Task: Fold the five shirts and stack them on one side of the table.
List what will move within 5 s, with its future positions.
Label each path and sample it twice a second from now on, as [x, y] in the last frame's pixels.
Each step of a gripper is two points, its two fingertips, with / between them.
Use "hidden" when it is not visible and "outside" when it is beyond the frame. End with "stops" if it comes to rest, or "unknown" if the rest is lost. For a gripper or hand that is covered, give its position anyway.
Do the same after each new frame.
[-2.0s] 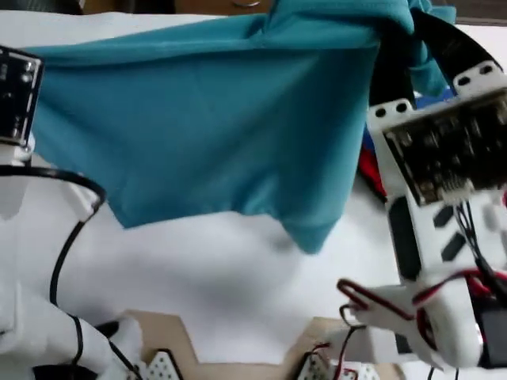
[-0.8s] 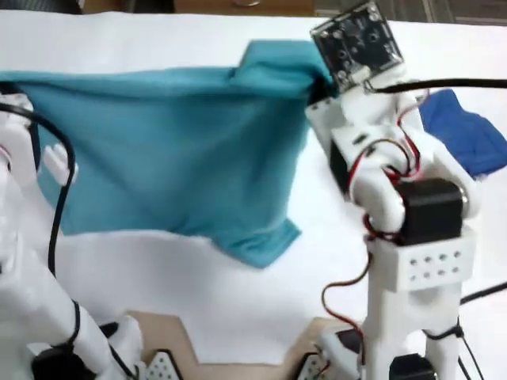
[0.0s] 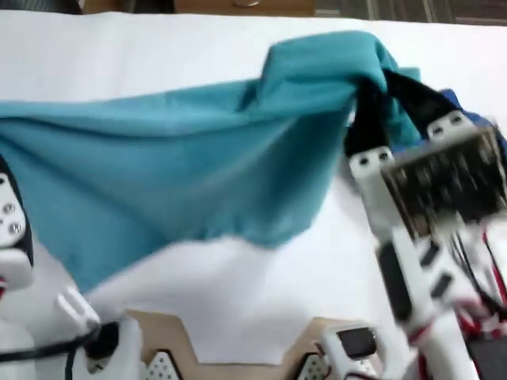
teal shirt: [194, 154] [202, 178] [194, 158] [190, 151] [186, 154] [189, 154] [194, 165] [200, 176] stops
left gripper: [0, 149]/[0, 155] [0, 161]/[0, 168] [5, 113]/[11, 116] [20, 95]/[29, 97] [31, 101]/[40, 102] [52, 110]/[61, 112] [63, 128]/[72, 130] [57, 135]/[66, 136] [59, 139]/[68, 140] stops
right gripper: [367, 82]/[384, 71] [378, 105]/[397, 94] [344, 90]/[359, 82] [314, 92]/[325, 86] [294, 98]/[303, 93] [288, 79]/[297, 75] [281, 100]/[291, 95] [283, 113]/[307, 101] [246, 131]/[270, 118] [236, 113]/[261, 101] [234, 129]/[252, 120]

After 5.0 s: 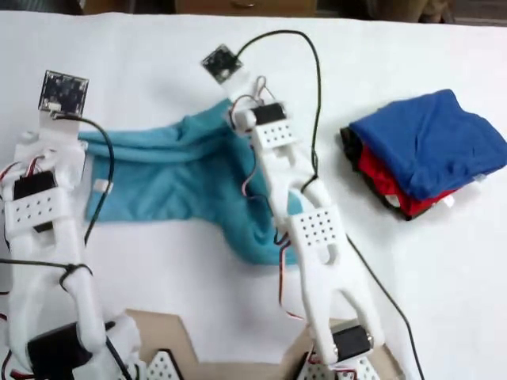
right gripper: [234, 129]/[252, 120] [239, 121]/[249, 116] [258, 121]/[267, 117] [273, 132]/[281, 129] [269, 134]/[277, 131] [265, 136]/[273, 132] [264, 135]/[273, 131] [278, 120]/[287, 117] [257, 136]/[274, 129] [246, 140]/[266, 132] [254, 141]/[274, 133]

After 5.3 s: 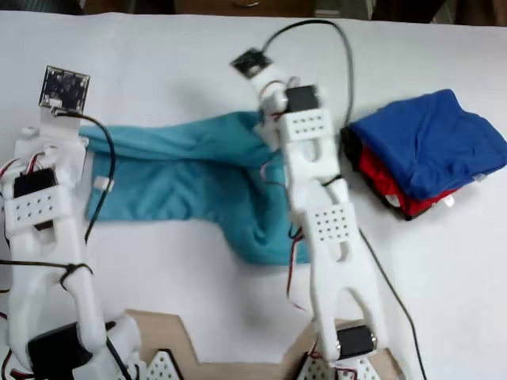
teal shirt: [201, 178] [201, 178] [201, 178] [201, 178] [202, 175] [203, 166] [201, 156] [208, 179] [209, 185] stops
left gripper: [61, 135]/[70, 137] [61, 135]/[70, 137] [61, 135]/[70, 137] [61, 135]/[70, 137] [61, 135]/[70, 137] [60, 133]/[68, 135] [56, 127]/[65, 130] [63, 154]/[71, 158] [71, 166]/[79, 170] stops
right gripper: [261, 141]/[281, 134] [260, 126]/[283, 118] [244, 143]/[265, 133] [253, 149]/[267, 142] [263, 128]/[272, 124] [273, 95]/[282, 90] [285, 77]/[295, 73] [291, 128]/[314, 114] [265, 159]/[289, 144] [235, 161]/[257, 146] [223, 163]/[243, 148]

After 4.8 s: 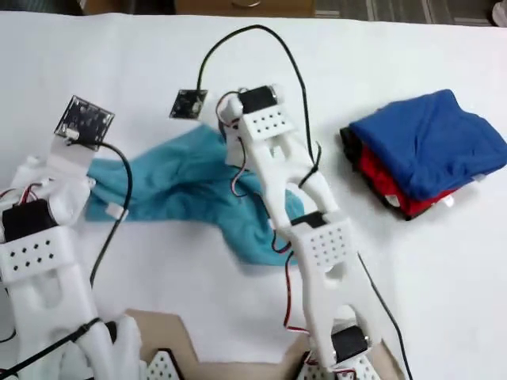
right gripper: [223, 163]/[244, 148] [222, 163]/[242, 148] [218, 169]/[237, 154] [218, 171]/[232, 160] [219, 166]/[229, 159] [218, 155]/[229, 146] [211, 146]/[228, 132] [201, 171]/[218, 157] [202, 176]/[211, 168] [223, 158]/[231, 152] [235, 149]/[243, 143]

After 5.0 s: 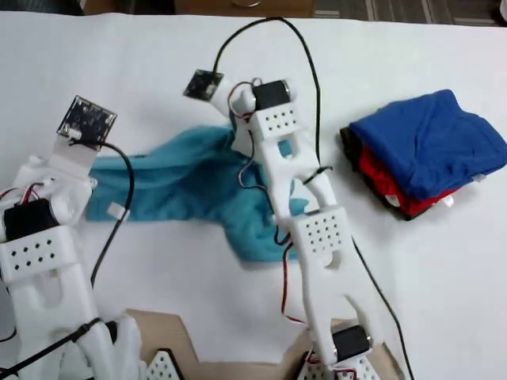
right gripper: [235, 149]/[243, 143] [250, 144]/[258, 138] [246, 154]/[261, 143] [243, 153]/[261, 141] [245, 158]/[261, 147] [252, 147]/[269, 136] [256, 146]/[273, 135] [252, 156]/[269, 145] [247, 166]/[263, 155] [241, 169]/[258, 157] [242, 168]/[259, 156]

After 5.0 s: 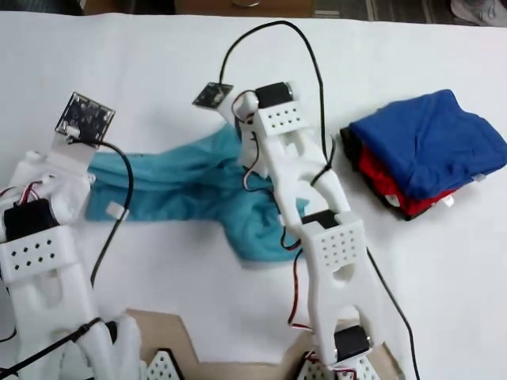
teal shirt: [210, 185] [210, 185] [210, 185] [210, 185] [210, 185] [210, 185] [212, 184] [213, 182] [214, 192] [212, 198] [212, 199]
left gripper: [74, 165]/[82, 169] [74, 165]/[82, 169] [74, 165]/[82, 169] [74, 165]/[82, 169] [74, 165]/[82, 169] [74, 165]/[82, 169] [74, 165]/[82, 169] [82, 159]/[90, 162] [89, 178]/[97, 181] [99, 206]/[107, 209] [91, 202]/[107, 208]
right gripper: [242, 168]/[259, 156] [243, 170]/[260, 159] [244, 177]/[258, 167] [246, 179]/[256, 172] [247, 178]/[255, 173] [246, 170]/[254, 164] [273, 133]/[280, 127] [295, 117]/[304, 111] [293, 167]/[302, 160] [289, 220]/[297, 214] [286, 238]/[301, 227]

